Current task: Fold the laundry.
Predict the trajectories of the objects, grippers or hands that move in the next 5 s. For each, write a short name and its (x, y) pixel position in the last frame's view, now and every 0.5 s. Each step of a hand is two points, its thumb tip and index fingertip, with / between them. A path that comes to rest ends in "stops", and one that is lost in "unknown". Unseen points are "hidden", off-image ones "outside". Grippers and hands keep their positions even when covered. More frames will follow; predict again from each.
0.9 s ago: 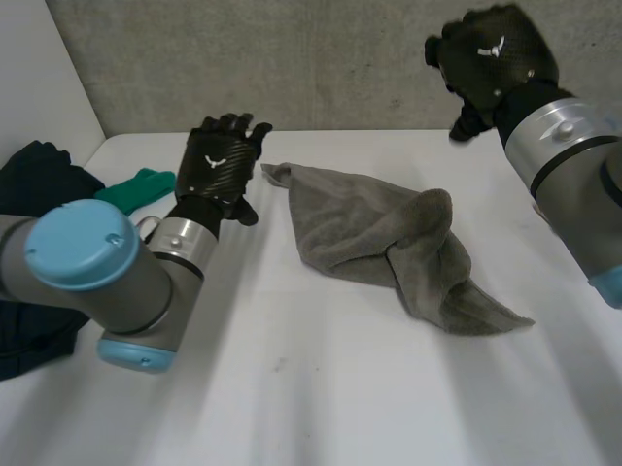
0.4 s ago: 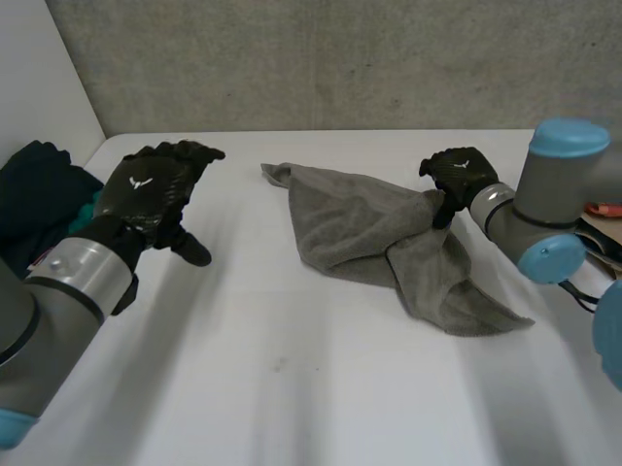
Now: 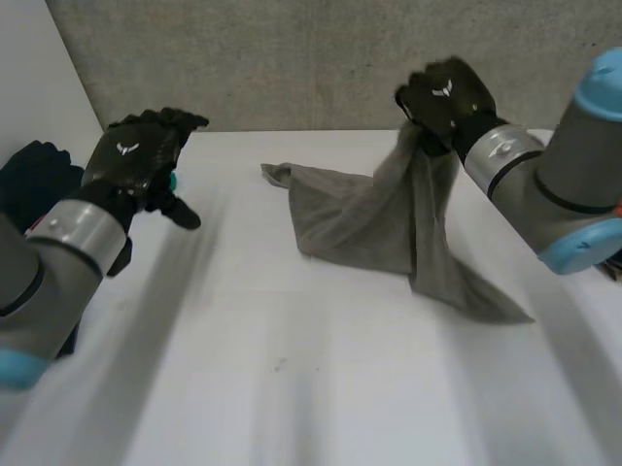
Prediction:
gray towel: (396, 224) (349, 201) (310, 152) (290, 266) (288, 274) (304, 147) (313, 173) (316, 217) (319, 204) (321, 191) (312, 136)
left robot hand: (194, 223)/(205, 121) (293, 285)/(302, 236) (204, 133)/(203, 103) (261, 304)/(274, 251) (187, 239)/(203, 165) (157, 116)/(155, 76) (165, 190)/(162, 165) (165, 253)/(167, 224) (143, 221)/(146, 185) (121, 188)/(126, 147) (123, 81)/(125, 53)
right robot hand: (423, 143)/(403, 110) (366, 137)/(305, 72) (430, 19)/(413, 1) (410, 150)/(392, 119) (427, 149)/(409, 119) (466, 79)/(457, 46) (449, 169)/(437, 139) (448, 220)/(431, 194) (483, 177)/(465, 149) (517, 133)/(499, 104) (511, 47)/(505, 21)

